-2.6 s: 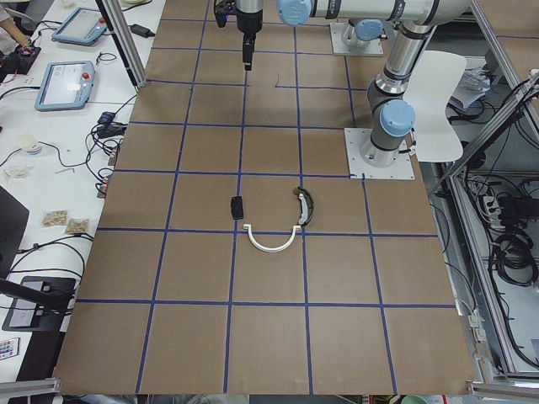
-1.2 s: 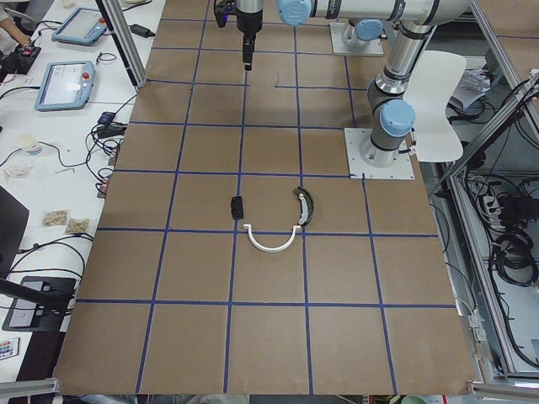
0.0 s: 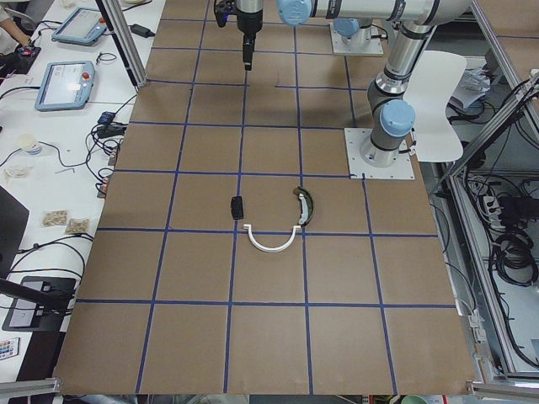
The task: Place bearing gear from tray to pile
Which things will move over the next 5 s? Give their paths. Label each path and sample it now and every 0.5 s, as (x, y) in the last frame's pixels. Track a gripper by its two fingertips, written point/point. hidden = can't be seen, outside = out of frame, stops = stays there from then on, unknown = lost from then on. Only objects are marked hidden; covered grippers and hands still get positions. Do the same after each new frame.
robot's right gripper: outside outside outside outside outside outside outside outside outside (238, 26)/(235, 25) (246, 61)/(244, 59)

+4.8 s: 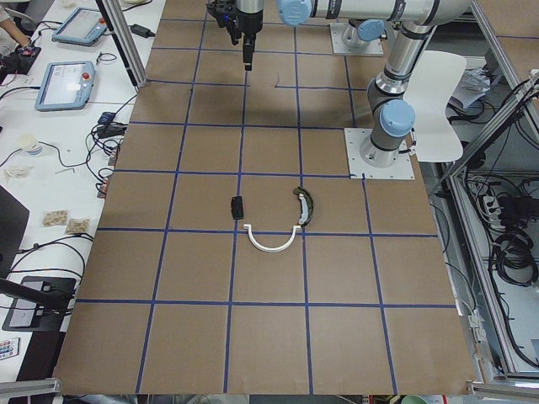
small black bearing gear: (235, 43) (256, 74) (270, 95) (270, 103) (266, 109) (264, 112) (264, 112) (264, 112) (264, 112) (265, 114) (257, 128)
robot's left gripper: (249, 71)/(251, 54) (249, 71)/(251, 54) (249, 71)/(251, 54) (252, 71)/(254, 55) (269, 80)/(270, 64) (266, 88)/(265, 73) (266, 104)/(258, 91) (269, 112)/(260, 99) (271, 116)/(262, 104) (268, 117)/(263, 108) (261, 115)/(260, 113)
robot's right gripper: (239, 48)/(237, 46) (260, 79)/(258, 76) (269, 91)/(267, 88) (252, 68)/(252, 61) (241, 5)/outside outside outside outside outside outside outside

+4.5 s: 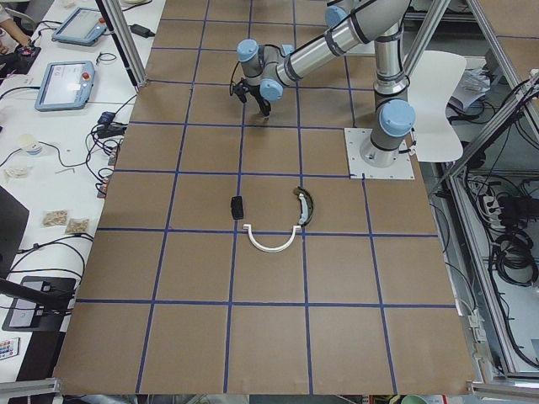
small black bearing gear: (265, 114) (256, 129) (248, 146) (252, 172) (256, 199) (263, 200) stops
small black bearing gear: hidden hidden hidden hidden (249, 60) (257, 75) (262, 87) (262, 91) (262, 96) stops
robot's left gripper: (268, 116)/(263, 109) (260, 115)/(259, 113) (249, 148)/(249, 145) (260, 193)/(260, 190) (263, 199)/(263, 195) (253, 199)/(255, 183) (243, 162)/(245, 142) (244, 131)/(244, 113) (250, 101)/(249, 86) (257, 98)/(255, 84) (260, 101)/(259, 87)
robot's right gripper: outside outside outside (236, 8)/(237, 7) (249, 57)/(250, 55) (263, 83)/(264, 81) (262, 88)/(265, 81) (239, 54)/(245, 46) (242, 3)/outside outside outside

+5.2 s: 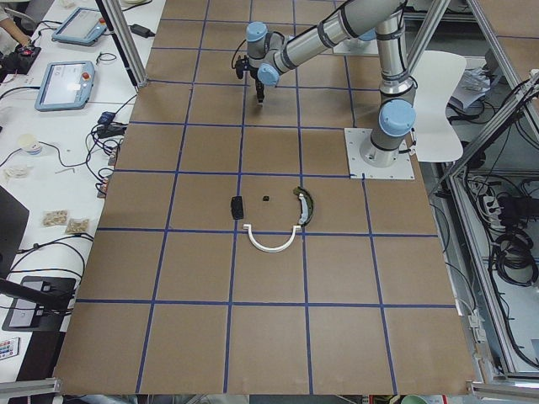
small black bearing gear: (261, 98) (260, 98) (259, 98) (249, 118) (249, 142) (253, 165) (257, 187) (261, 189) (265, 189) stops
robot's left gripper: (261, 102)/(260, 90) (262, 104)/(261, 95) (260, 101)/(260, 97) (251, 117)/(251, 112) (251, 160)/(253, 154) (261, 185)/(262, 178) (263, 188)/(264, 182) (264, 191)/(266, 184) (257, 189)/(261, 175) (246, 121)/(250, 102) (257, 70)/(259, 53)

